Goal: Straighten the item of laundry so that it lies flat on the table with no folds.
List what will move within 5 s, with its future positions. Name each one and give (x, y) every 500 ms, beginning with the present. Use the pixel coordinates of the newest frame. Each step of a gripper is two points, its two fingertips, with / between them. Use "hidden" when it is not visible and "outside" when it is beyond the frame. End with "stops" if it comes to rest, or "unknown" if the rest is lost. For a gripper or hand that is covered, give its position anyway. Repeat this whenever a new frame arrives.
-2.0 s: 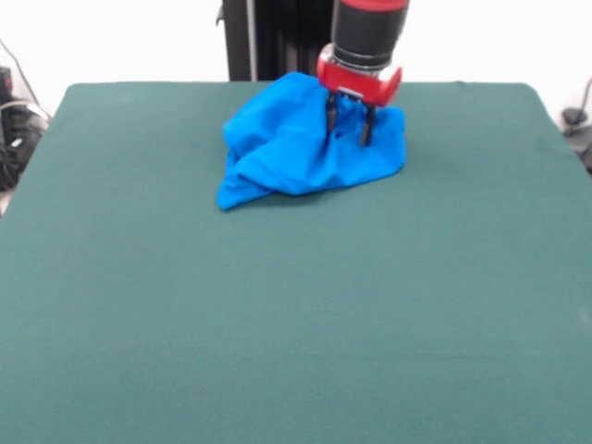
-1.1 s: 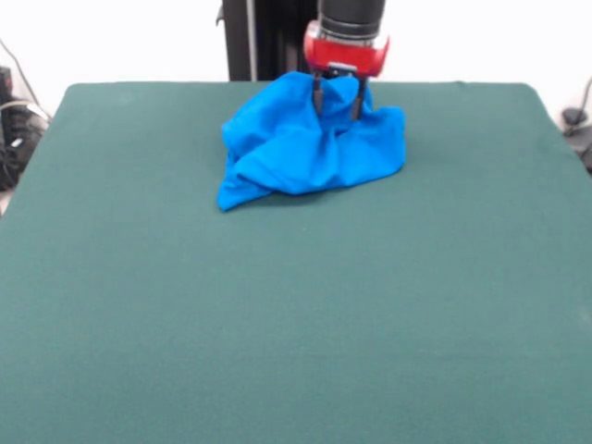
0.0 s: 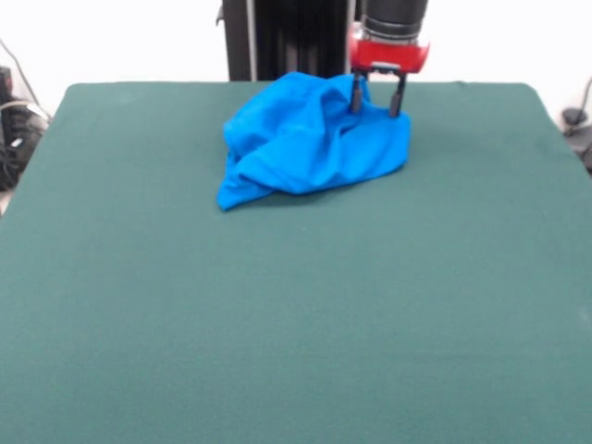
blue printed T-shirt: (306, 139) (307, 139) (307, 137) (308, 136) (304, 137) (305, 137) (306, 137) (308, 137) (324, 134) (365, 125) (426, 116)
gripper: (392, 117)/(363, 113) (399, 118)/(370, 114) (416, 118)/(387, 115) (419, 122)/(391, 118) (412, 128)/(385, 125) (409, 128)/(385, 125) (398, 127)/(398, 127) (404, 122)/(404, 122) (426, 92)/(426, 92) (469, 65)/(469, 65) (520, 44)/(520, 44)

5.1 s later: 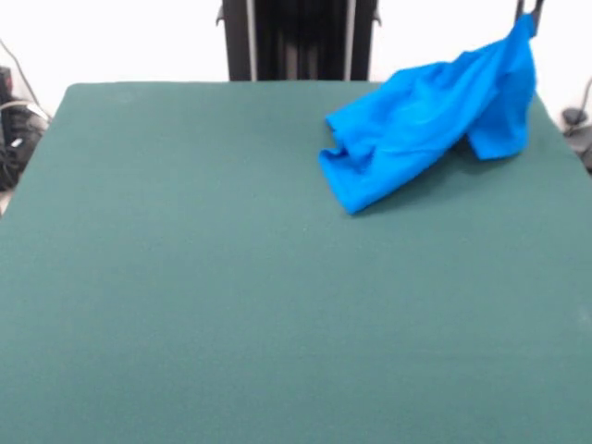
blue printed T-shirt: (438, 114) (494, 99) (526, 84) (563, 63) (576, 46) (579, 45) (561, 80) (541, 103) (542, 111) (536, 105) (512, 105)
gripper: (522, 43)/(522, 43) (578, 10)/(578, 10) outside outside outside outside outside outside outside outside outside

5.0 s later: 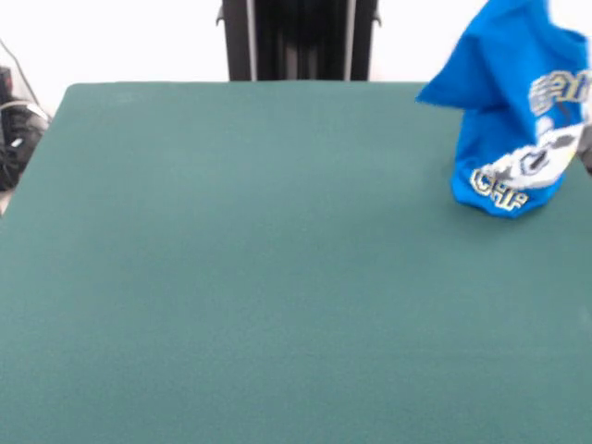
blue printed T-shirt: (512, 105) (457, 126) (433, 139) (385, 145) (309, 146) (288, 151) (287, 155) (290, 156) (288, 164) (282, 173) (282, 173)
gripper: outside (416, 21)/(416, 21) (359, 56)/(359, 56) (290, 78)/(290, 78) (205, 77)/(205, 77) (185, 92)/(185, 92) (214, 100)/(180, 101) (228, 93)/(193, 95) (270, 74)/(232, 76) (304, 47)/(263, 49) (320, 47)/(280, 50)

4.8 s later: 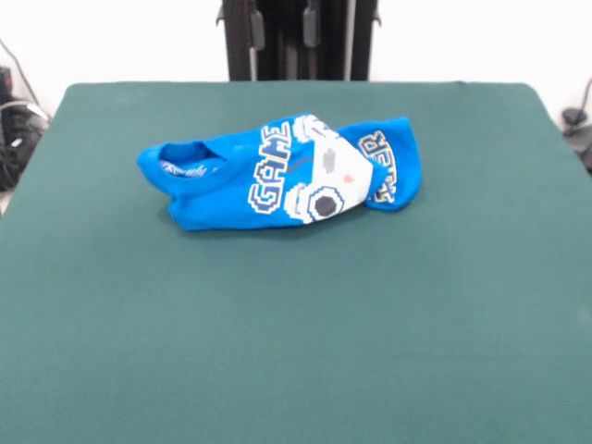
blue printed T-shirt: (282, 173) (282, 173) (282, 173) (282, 173) (282, 173) (282, 173) (281, 174) (282, 170) (282, 156) (282, 141) (284, 130)
gripper: (312, 44)/(272, 46) (326, 61)/(286, 64) (340, 113)/(299, 116) (340, 177)/(299, 181) (322, 207)/(282, 210) (280, 211)/(243, 212) (266, 222)/(232, 224) (266, 219)/(232, 221) (260, 185)/(228, 187) (254, 154)/(224, 156) (256, 140)/(227, 141)

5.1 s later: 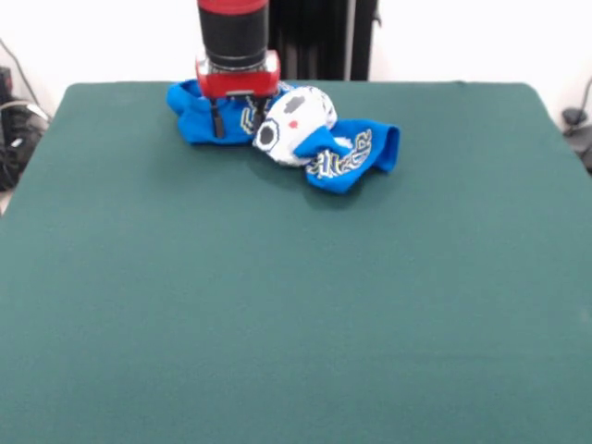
blue printed T-shirt: (285, 128) (297, 109) (305, 103) (296, 112) (290, 124) (290, 124) (290, 124) (290, 124) (291, 124) (292, 124) (294, 121)
gripper: (258, 133)/(229, 134) (274, 88)/(245, 90) (298, 52)/(269, 53) (305, 50)/(278, 52) (295, 53)/(267, 54) (258, 38)/(228, 35) (227, 47)/(195, 41) (222, 88)/(189, 84) (249, 130)/(218, 129) (276, 149)/(248, 151) (278, 132)/(249, 134)

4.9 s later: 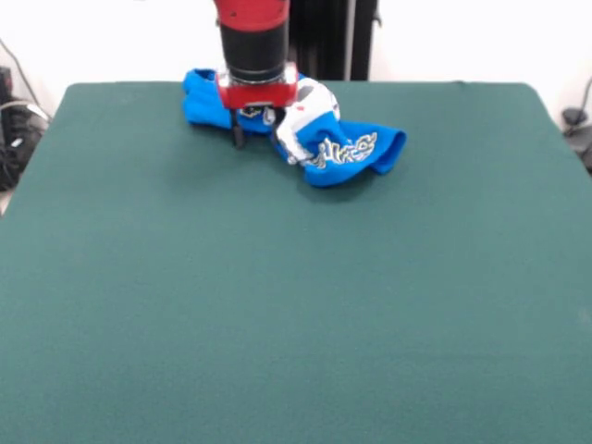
blue printed T-shirt: (293, 123) (298, 112) (300, 103) (307, 97) (323, 94) (335, 93) stops
gripper: (276, 142)/(247, 144) (282, 100)/(253, 101) (284, 66)/(255, 67) (300, 55)/(272, 55) (344, 58)/(317, 60) (364, 58)/(338, 60) (329, 37)/(302, 36) (294, 18)/(267, 14) (290, 20)/(262, 16) (298, 26)/(271, 23) (304, 36)/(278, 35)

